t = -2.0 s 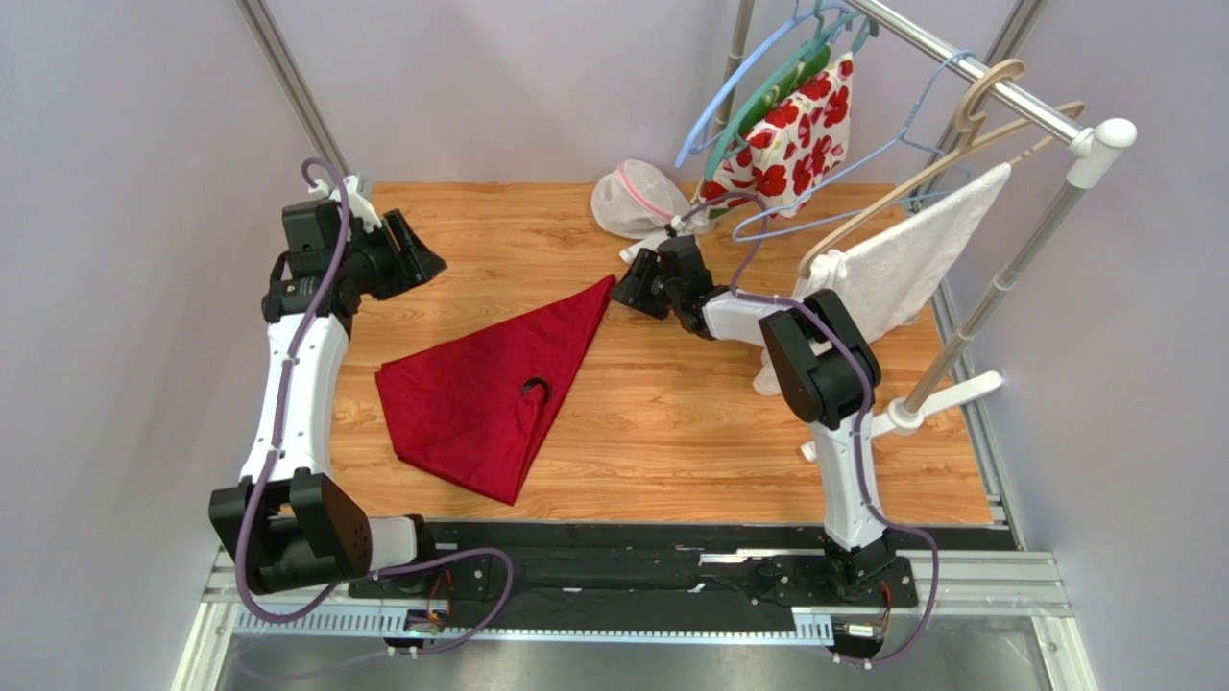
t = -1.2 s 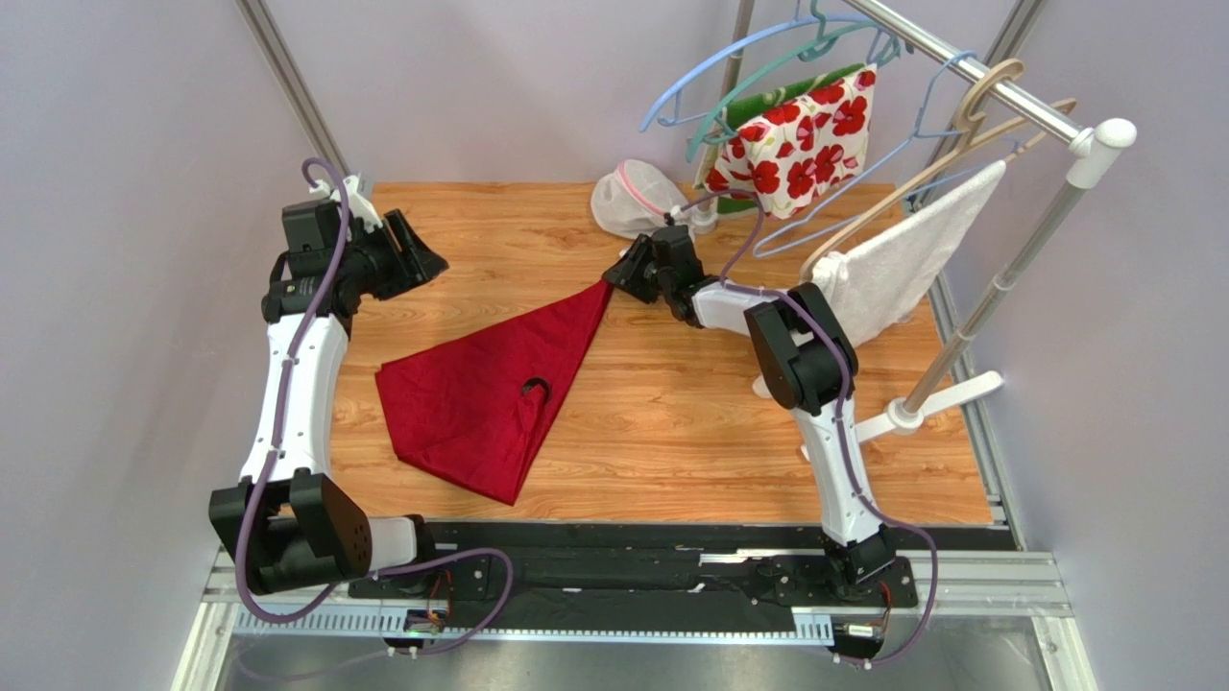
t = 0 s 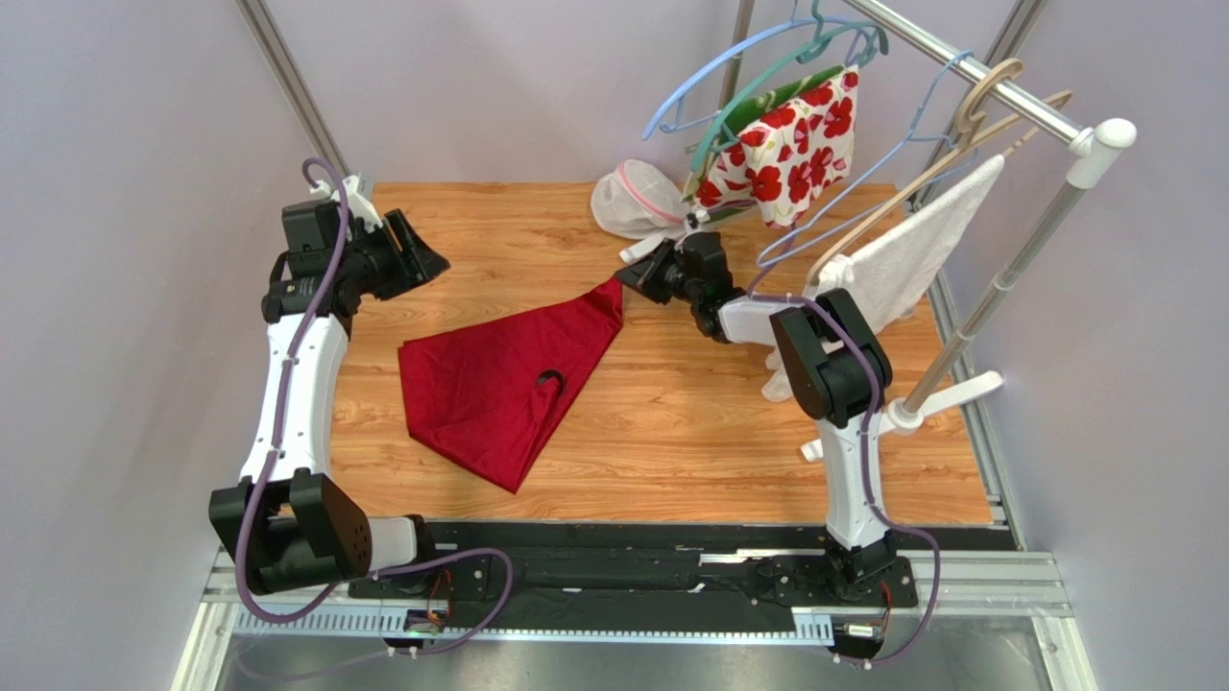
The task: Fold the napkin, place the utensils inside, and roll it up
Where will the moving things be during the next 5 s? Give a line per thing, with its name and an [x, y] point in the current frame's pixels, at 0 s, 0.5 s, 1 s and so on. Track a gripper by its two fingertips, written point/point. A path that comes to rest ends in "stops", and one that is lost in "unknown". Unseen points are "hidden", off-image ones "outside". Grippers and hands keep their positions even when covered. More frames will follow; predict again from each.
red cloth napkin: [505, 382] [492, 390] [486, 395] [480, 401] [480, 402] [481, 404] [482, 405] [482, 405] [482, 405] [485, 407] [512, 403]
robot's right gripper: [617, 273]/[617, 273] [537, 338]/[537, 338] [496, 384]/[496, 384] [472, 416]/[472, 416] [473, 449]/[473, 449] [489, 462]/[489, 462] [496, 456]/[515, 447] [531, 346]/[551, 334] [521, 359]/[536, 353] [521, 361]/[527, 359] [557, 373]/[557, 373]

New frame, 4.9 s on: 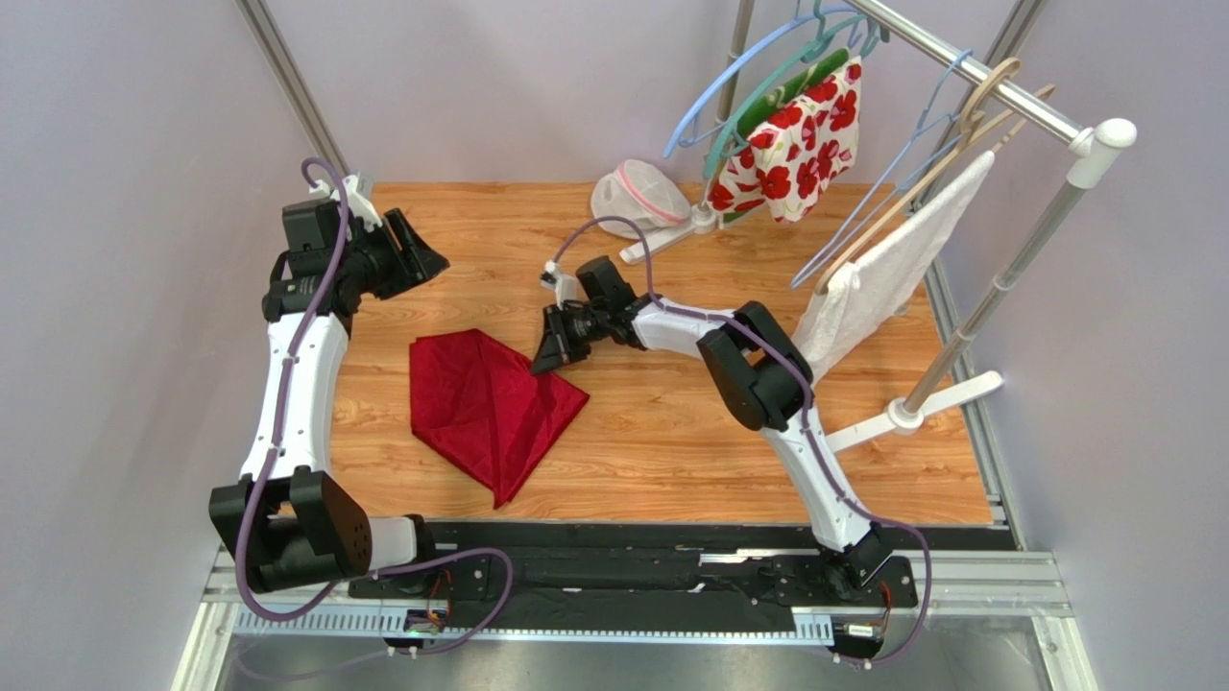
red cloth napkin: [490, 409] [577, 385] [618, 378] stops
robot's left gripper: [423, 272]/[445, 262] [458, 280]/[481, 272] [514, 370]/[536, 364] [534, 408]/[553, 399] [536, 414]/[555, 405] [547, 434]/[565, 425] [553, 438]/[570, 428] [558, 436]/[571, 427] [567, 433]/[567, 433] [565, 437]/[574, 429] [556, 398]/[577, 400]
robot's right gripper: [536, 368]/[536, 368] [636, 378]/[636, 378] [669, 377]/[689, 382] [683, 405]/[704, 410] [672, 412]/[682, 416] stops

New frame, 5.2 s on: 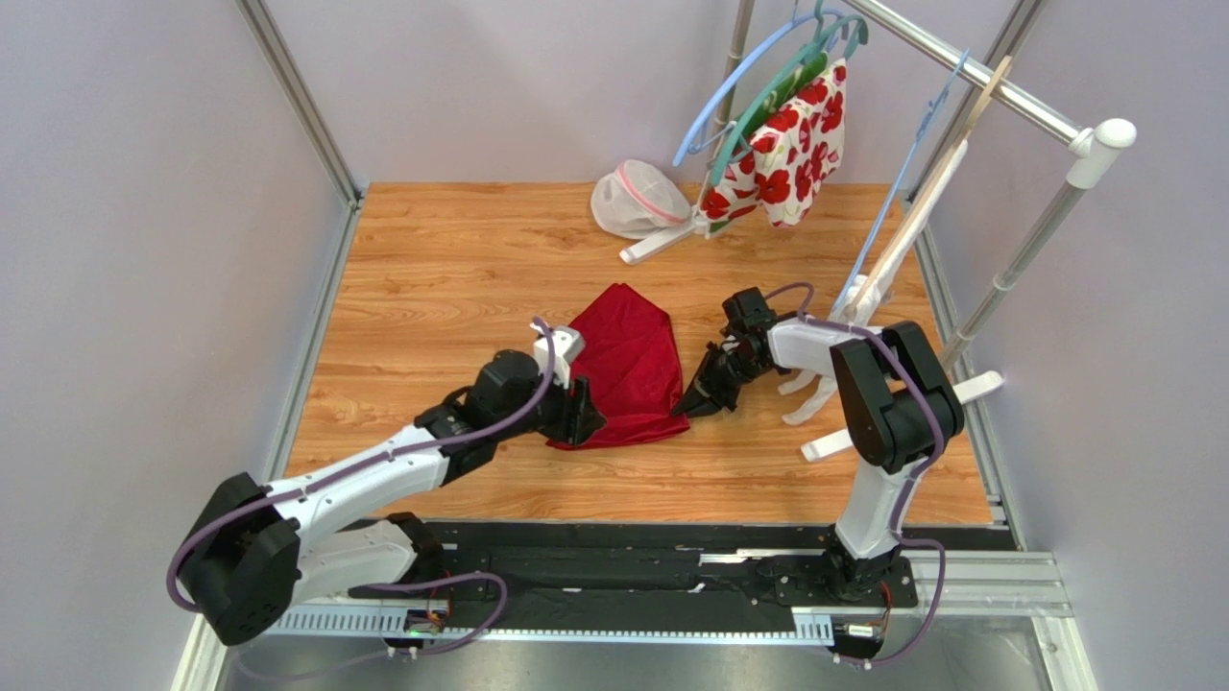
robot's left gripper: [583, 407]/[603, 417] [652, 426]/[666, 450] [668, 424]/[681, 449] [670, 430]/[674, 437] [672, 435]/[672, 435] [663, 440]/[663, 440] [661, 435]/[661, 435] [655, 432]/[655, 432] [648, 435]/[648, 435] stops
robot's right gripper: [674, 415]/[676, 416] [681, 419]/[683, 421] [682, 419]/[684, 420] [684, 419]/[686, 421] [684, 417]/[701, 434] [695, 417]/[714, 443] [693, 416]/[712, 429] [671, 433]/[695, 423] [671, 444]/[696, 426] [656, 444]/[675, 423] [647, 440]/[655, 429]

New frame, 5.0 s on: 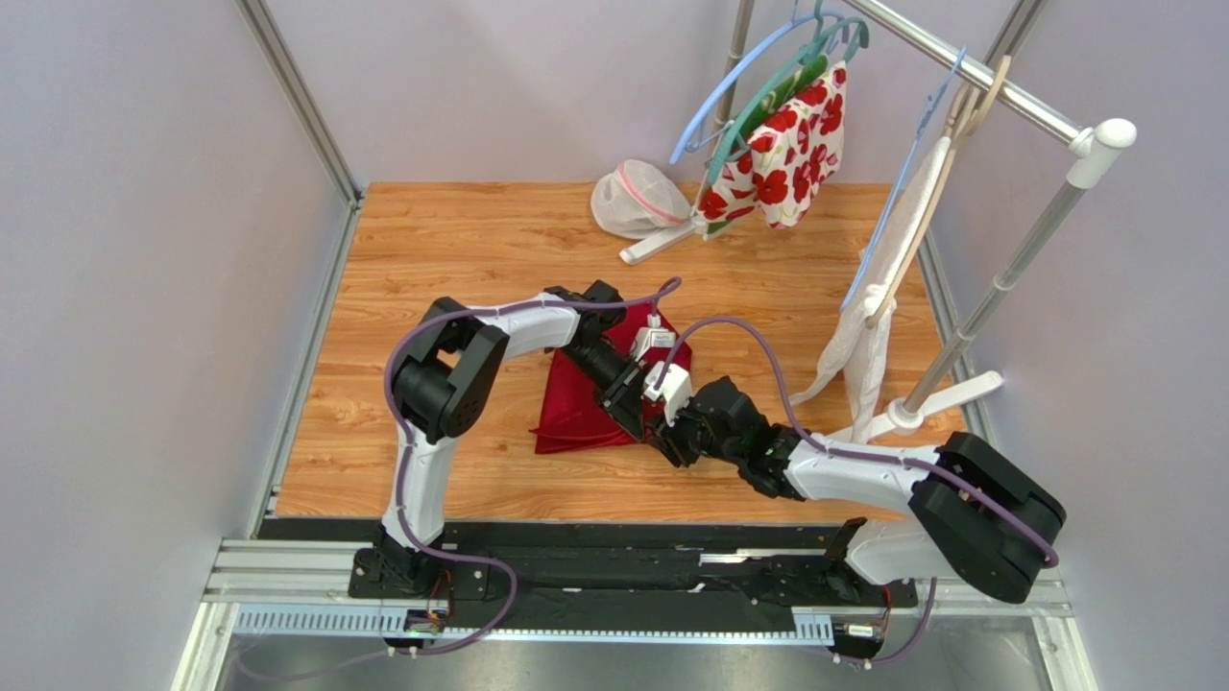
robot's left gripper: [643, 437]/[643, 437] [642, 437]/[642, 437] [638, 426]/[645, 430] [615, 381]/[626, 390] [587, 378]/[602, 387] [564, 396]/[583, 403] [583, 405]/[602, 420] [602, 413]/[620, 430] [606, 419]/[623, 438] [607, 433]/[607, 434] [617, 444]/[617, 444]
robot's right gripper: [647, 440]/[655, 429] [646, 439]/[647, 437] [649, 445]/[649, 444] [656, 435]/[656, 435] [661, 420]/[661, 420] [668, 414]/[668, 414] [668, 413]/[668, 413] [668, 413]/[668, 413] [668, 413]/[668, 413] [669, 412]/[669, 412] [675, 404]/[678, 404]

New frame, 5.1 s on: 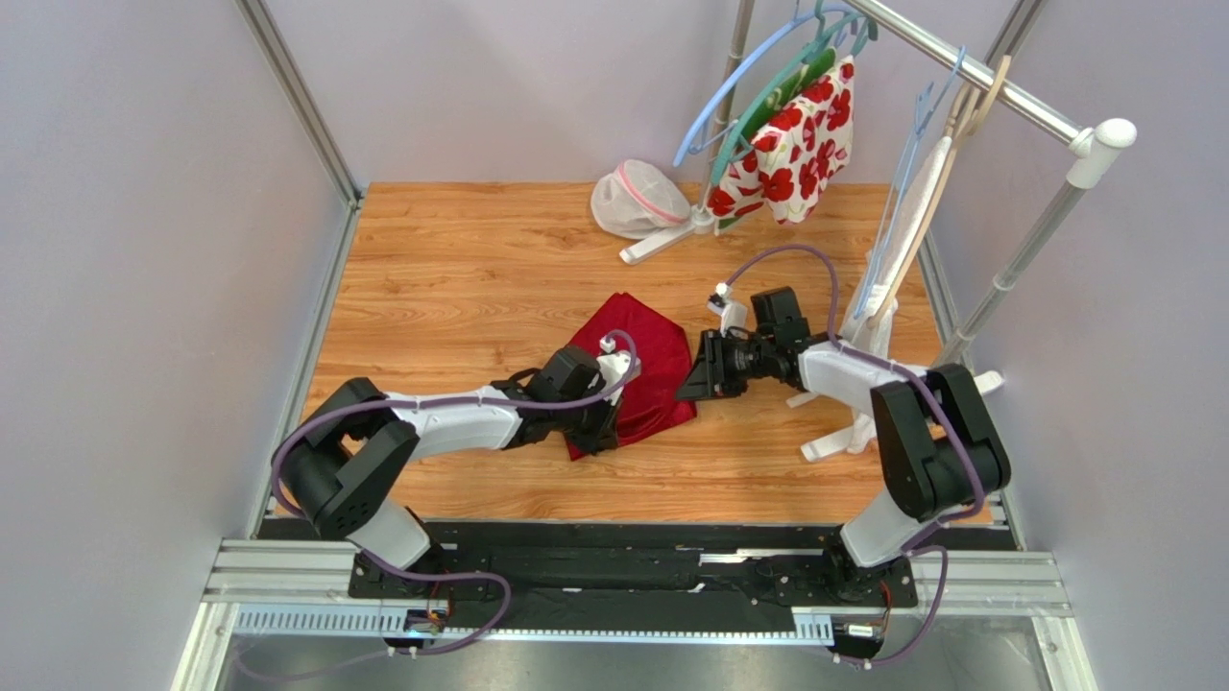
robot's left gripper: [617, 445]/[617, 445] [617, 448]/[617, 448] [618, 451]/[618, 451] [616, 454]/[616, 454] [616, 454]/[616, 454] [598, 433]/[611, 436] [550, 420]/[570, 427] [571, 417]/[592, 433] [585, 429]/[604, 448] [584, 430]/[599, 444] [590, 441]/[590, 441]
robot's right gripper: [676, 395]/[682, 395] [652, 418]/[665, 405] [637, 452]/[647, 431] [635, 445]/[644, 425] [636, 444]/[636, 444] [635, 438]/[635, 438] stops

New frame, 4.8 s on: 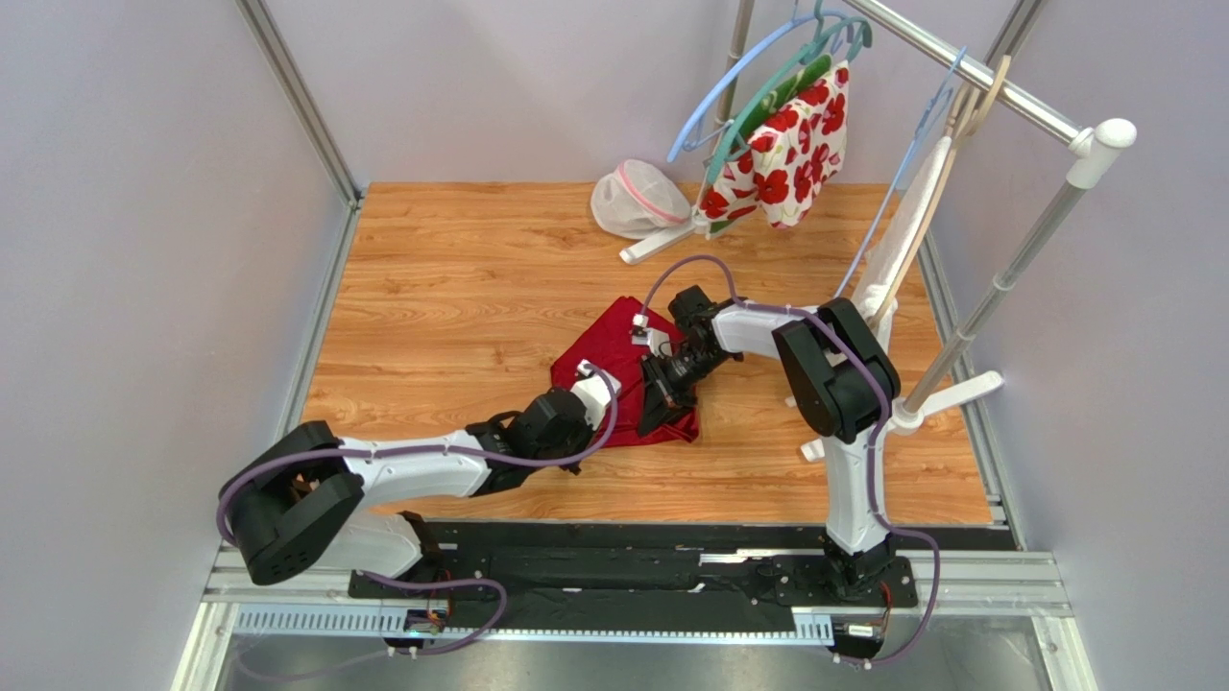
robot's left gripper: [589, 439]/[589, 439] [592, 440]/[592, 440] [598, 436]/[598, 436] [596, 435]/[596, 435] [596, 435]/[596, 435] [595, 435]/[595, 435] [595, 435]/[595, 435] [587, 432]/[598, 431] [554, 415]/[581, 415] [558, 441]/[586, 438] [564, 441]/[592, 437]
robot's right gripper: [642, 432]/[642, 432] [634, 408]/[645, 408] [664, 406]/[682, 396] [687, 409]/[705, 396] [641, 453]/[653, 441] [651, 446]/[668, 436] [659, 427]/[676, 417] [658, 418]/[675, 409] [654, 411]/[671, 402] stops

